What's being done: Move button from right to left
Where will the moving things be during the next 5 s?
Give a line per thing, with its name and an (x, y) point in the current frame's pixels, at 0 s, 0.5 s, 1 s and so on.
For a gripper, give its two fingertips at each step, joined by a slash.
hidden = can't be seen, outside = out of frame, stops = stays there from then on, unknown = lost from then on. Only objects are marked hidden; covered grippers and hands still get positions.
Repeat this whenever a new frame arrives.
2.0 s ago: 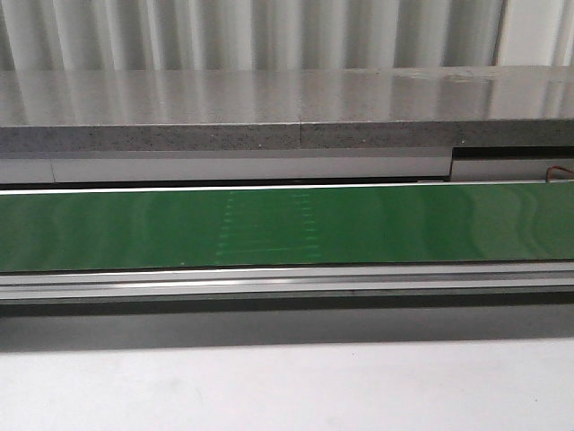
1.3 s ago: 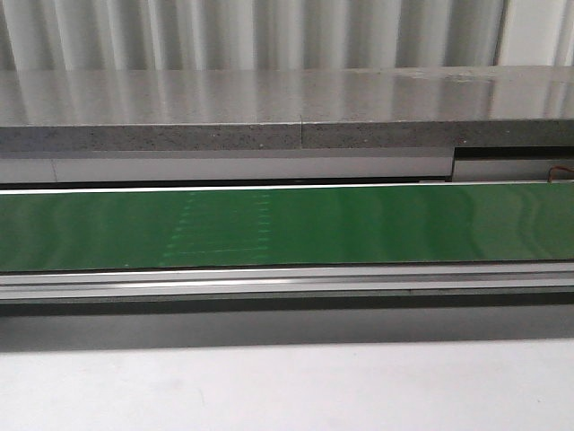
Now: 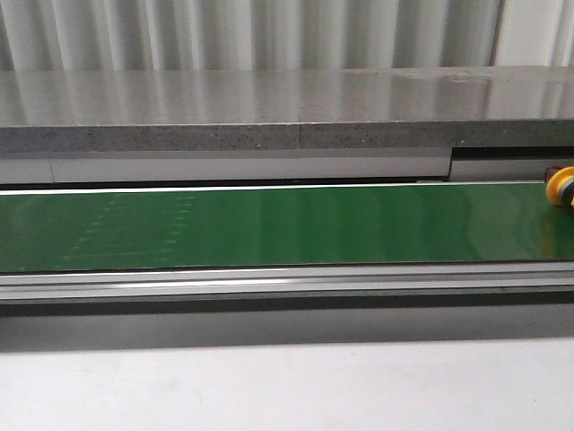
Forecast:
yellow push button with blue base: (572, 203) (549, 205) (524, 207) (499, 208) (464, 209) (429, 210) (394, 211) (357, 211) (322, 212) (290, 213) (257, 213)
robot's left gripper: outside outside outside outside outside outside outside outside outside (86, 140)/(167, 125) (210, 194)/(282, 195)

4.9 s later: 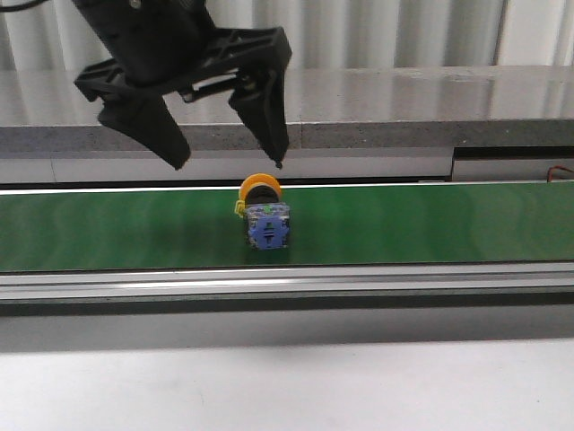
yellow push button with blue base: (264, 213) (230, 214) (189, 197) (129, 128) hidden hidden hidden hidden hidden hidden hidden
robot's left gripper: (203, 180)/(277, 177) (199, 224)/(262, 230) (197, 234)/(232, 240) (58, 111)/(98, 115) outside outside outside outside outside outside outside

